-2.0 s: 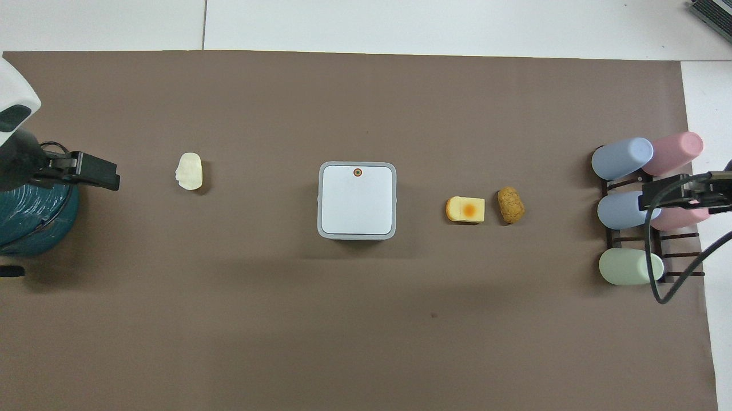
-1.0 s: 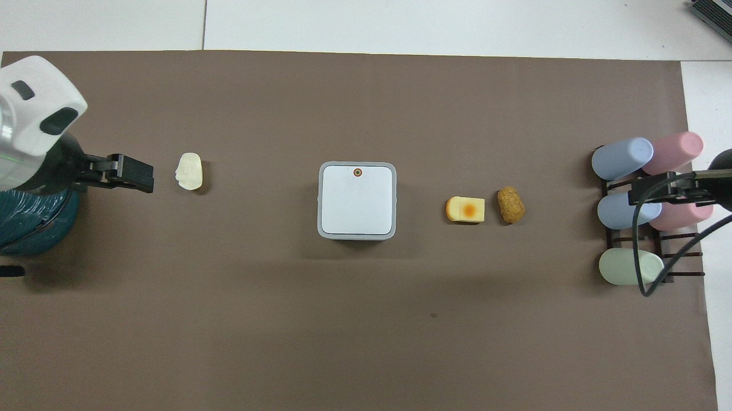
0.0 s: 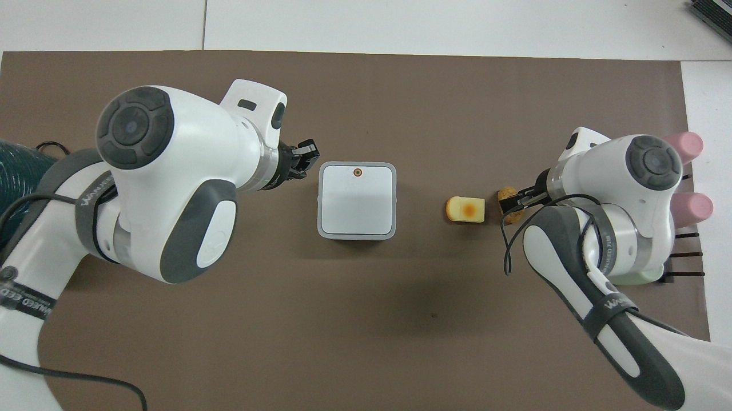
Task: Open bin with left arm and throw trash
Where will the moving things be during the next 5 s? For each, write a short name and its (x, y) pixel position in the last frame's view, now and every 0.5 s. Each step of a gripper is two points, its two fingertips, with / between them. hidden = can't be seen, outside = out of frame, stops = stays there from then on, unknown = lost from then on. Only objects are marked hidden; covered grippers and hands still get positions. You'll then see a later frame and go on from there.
white bin lid: (357, 200) (357, 200) (357, 200) (357, 203) (357, 217) (357, 225) stops
brown fried nugget: (510, 204) (510, 204) (511, 201) (510, 188) (482, 172) (442, 166) (386, 172) (363, 180) (372, 187) (380, 191) (380, 191)
white dumpling: hidden hidden (190, 171) (190, 171) (190, 171) (190, 171) (190, 171) (190, 171) (191, 168) (188, 146) (302, 164)
robot's left gripper: (299, 169)/(298, 170) (330, 163)/(330, 163) (351, 181)/(350, 181) (354, 184)/(352, 185) (307, 150)/(265, 173) (208, 142)/(157, 156) (184, 156)/(139, 157) (205, 167)/(166, 165) (203, 169)/(185, 168) (193, 145)/(184, 145) (301, 158)/(294, 160)
robot's right gripper: (545, 188)/(507, 203) (533, 198)/(498, 213) (520, 205)/(503, 212) (530, 190)/(513, 194) (523, 172)/(503, 173) (434, 175)/(414, 173) (384, 180)/(365, 180) (371, 192)/(353, 193) (378, 194)/(344, 197) (386, 185)/(342, 189) (495, 143)/(447, 141)

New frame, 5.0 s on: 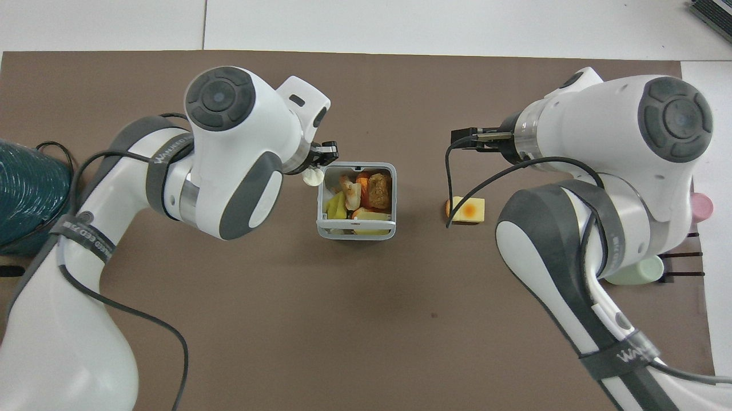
white dumpling: (313, 166) (360, 194) (358, 199) stops
yellow bread piece: (465, 209) (465, 209) (465, 209) (465, 209) (463, 210) (458, 209) (463, 200) (435, 175) (384, 178) (365, 194) (363, 201)
robot's left gripper: (312, 163)/(305, 164) (366, 189)/(343, 194) (367, 181)/(321, 190) (250, 149)/(196, 159) (136, 165)/(77, 162) (132, 185)/(73, 182) (136, 185)/(76, 181) (125, 184)/(63, 181) (114, 184)/(50, 181) (114, 180)/(50, 177) (118, 176)/(56, 174)
robot's right gripper: (506, 144)/(457, 142) (517, 183)/(473, 181) (501, 192)/(462, 190) (497, 195)/(458, 194) (489, 203)/(452, 200) (467, 205)/(444, 203) (456, 194)/(453, 194) (436, 154)/(432, 153) (372, 169)/(368, 168) (355, 187)/(351, 186) (355, 193)/(346, 190)

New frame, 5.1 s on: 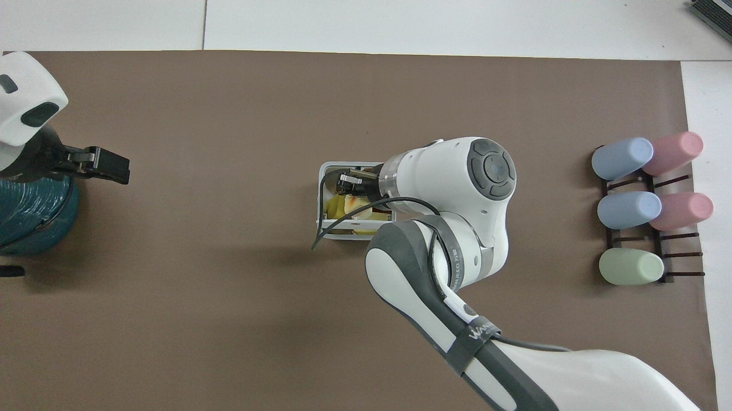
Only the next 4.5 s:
robot's right gripper: (357, 195)/(343, 190) (366, 202)/(329, 191) (376, 187)/(335, 175) (440, 146)/(394, 142) (553, 139)/(499, 133) (658, 162)/(595, 153) outside/(677, 183) (710, 199)/(645, 196) stops

